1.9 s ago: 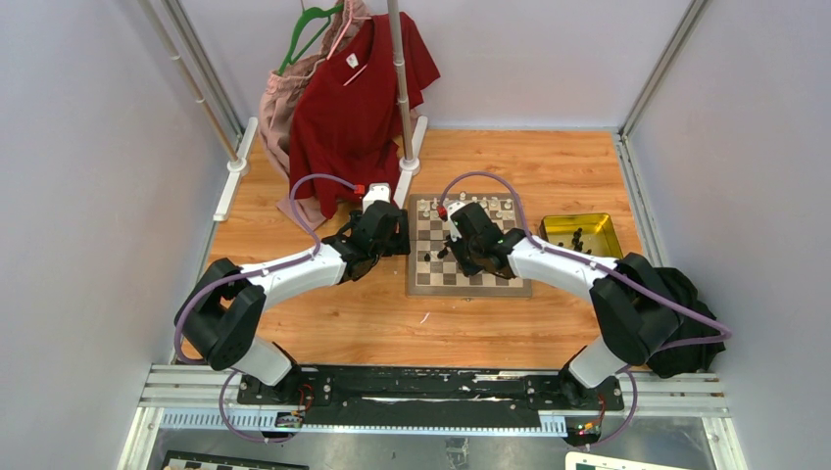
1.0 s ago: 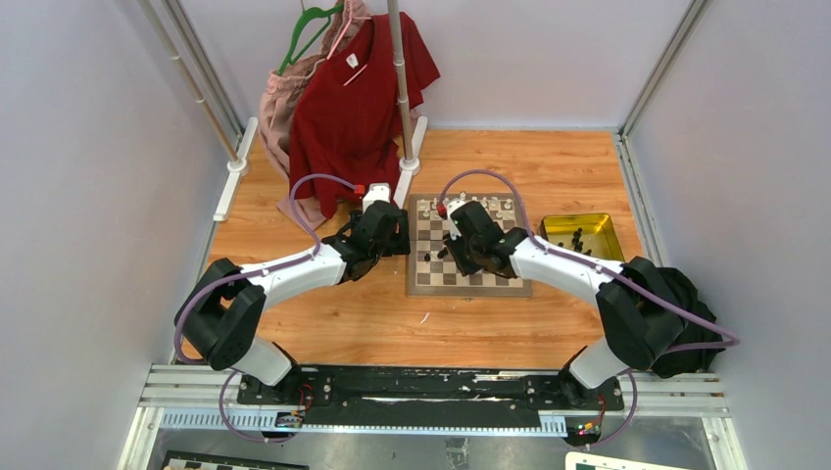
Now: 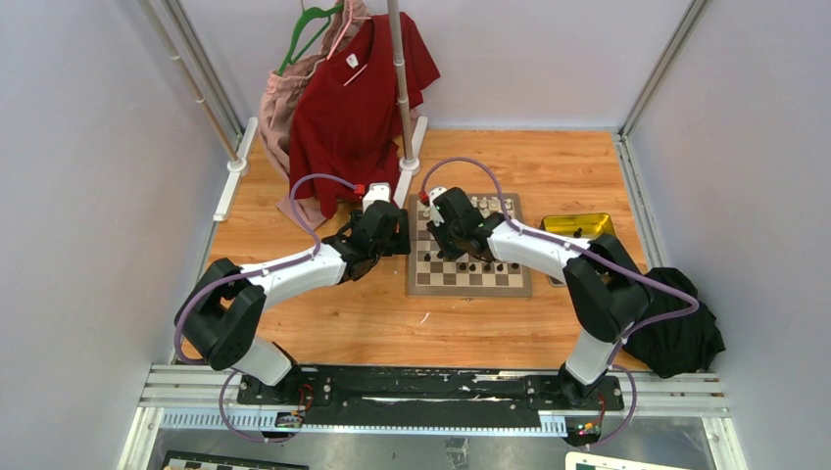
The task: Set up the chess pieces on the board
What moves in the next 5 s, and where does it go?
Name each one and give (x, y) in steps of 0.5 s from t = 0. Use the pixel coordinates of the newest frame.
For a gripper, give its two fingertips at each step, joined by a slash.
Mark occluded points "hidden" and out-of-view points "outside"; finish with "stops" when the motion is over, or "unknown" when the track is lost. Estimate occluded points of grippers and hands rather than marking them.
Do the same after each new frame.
robot's left gripper: (375, 238)/(405, 237) (375, 239)/(405, 239) (375, 239)/(405, 239) (375, 239)/(406, 239) (376, 241)/(406, 241) (376, 241)/(406, 241) (373, 243)/(403, 243) (371, 242)/(402, 242) (355, 236)/(387, 235) (328, 233)/(362, 230) (328, 234)/(362, 230)

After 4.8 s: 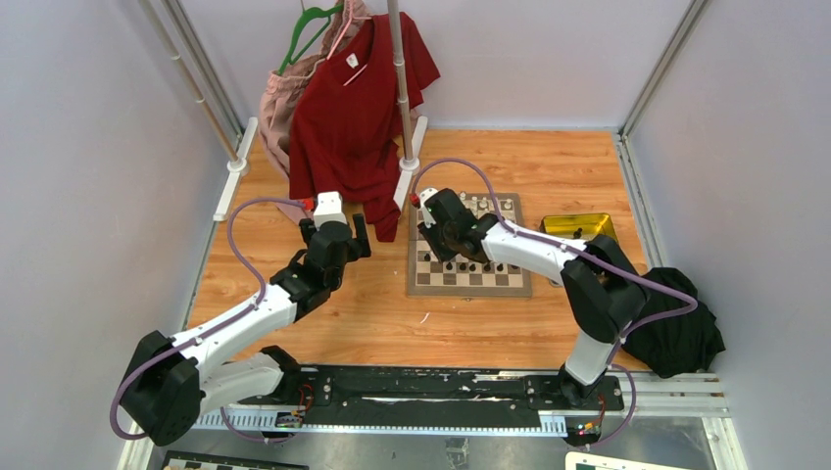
robot's right gripper: (435, 252)/(441, 248) (439, 251)/(440, 251) (440, 249)/(441, 248) (436, 256)/(436, 256) (434, 261)/(434, 261) (434, 264)/(434, 263) (432, 266)/(436, 263) (429, 264)/(435, 260) (422, 256)/(429, 250) stops

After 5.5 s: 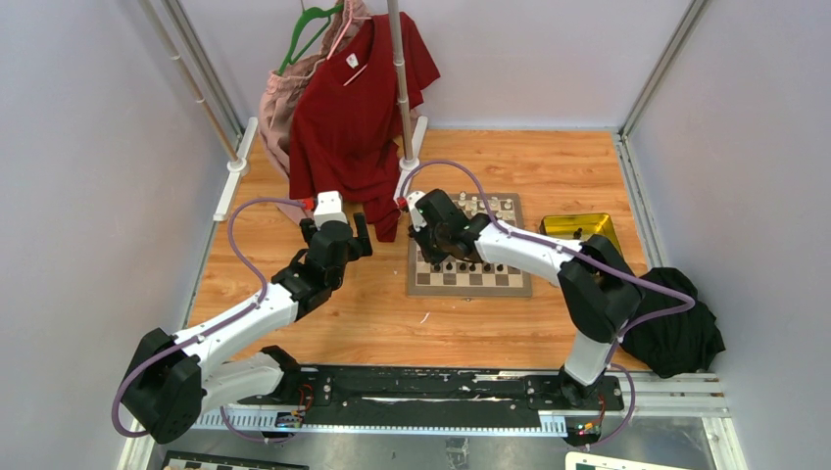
robot's left gripper: (329, 233)/(363, 230) (330, 234)/(363, 229) (329, 236)/(363, 231) (329, 236)/(363, 231) (329, 236)/(363, 231) (349, 216)/(384, 212) (375, 212)/(410, 209) stops
robot's right gripper: (424, 256)/(425, 255) (419, 263)/(420, 262) (419, 264)/(420, 263) (420, 264)/(421, 263) (417, 264)/(422, 259) (457, 211)/(467, 207) (554, 229)/(571, 235) (563, 239)/(577, 247) (558, 242)/(570, 249) (560, 245)/(563, 247) (567, 230)/(570, 232)

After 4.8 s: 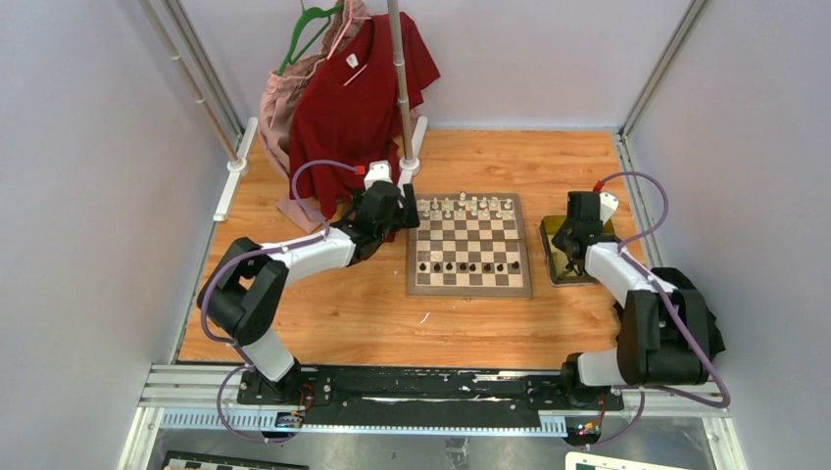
robot's left gripper: (380, 213)/(414, 209) (369, 219)/(403, 215) (359, 224)/(394, 220) stops
robot's right gripper: (563, 240)/(566, 242) (534, 217)/(538, 218) (473, 258)/(476, 256) (466, 270)/(469, 268) (461, 270)/(464, 268) (459, 272)/(462, 270) stops

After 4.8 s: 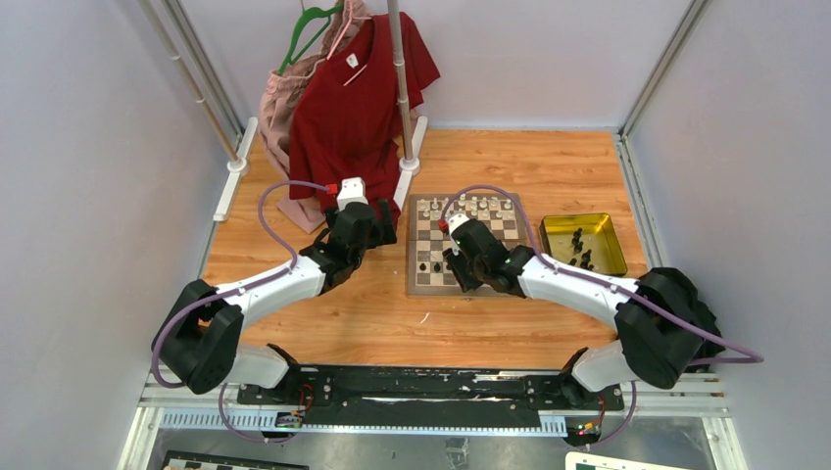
robot's left gripper: (355, 226)/(390, 222) (355, 226)/(390, 222) (357, 226)/(392, 222) (363, 236)/(396, 233) (365, 238)/(398, 235) stops
robot's right gripper: (458, 279)/(467, 273) (468, 243)/(477, 239) (559, 217)/(565, 219) (578, 237)/(583, 239) stops

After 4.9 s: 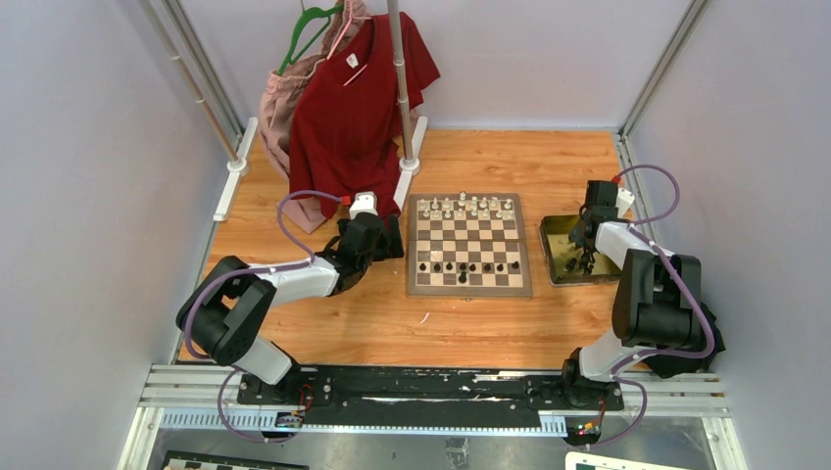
robot's right gripper: (580, 239)/(586, 242) (583, 239)/(584, 239) (580, 221)/(581, 222) (498, 237)/(499, 236) (462, 273)/(463, 272) (450, 287)/(451, 286) (448, 277)/(449, 277) (444, 269)/(445, 268) (448, 272)/(449, 272) stops

